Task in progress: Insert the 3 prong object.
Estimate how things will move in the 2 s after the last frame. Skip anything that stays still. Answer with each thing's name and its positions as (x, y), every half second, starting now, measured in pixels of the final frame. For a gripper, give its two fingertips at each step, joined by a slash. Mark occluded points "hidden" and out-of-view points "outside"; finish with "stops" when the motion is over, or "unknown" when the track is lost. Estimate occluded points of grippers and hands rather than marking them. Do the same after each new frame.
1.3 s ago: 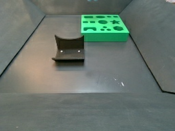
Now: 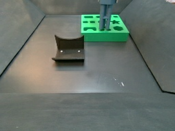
robot gripper: (99, 1)/(117, 2) (100, 3)/(118, 4) (101, 3)/(119, 5) (100, 4)/(117, 6) (99, 11)/(115, 12)

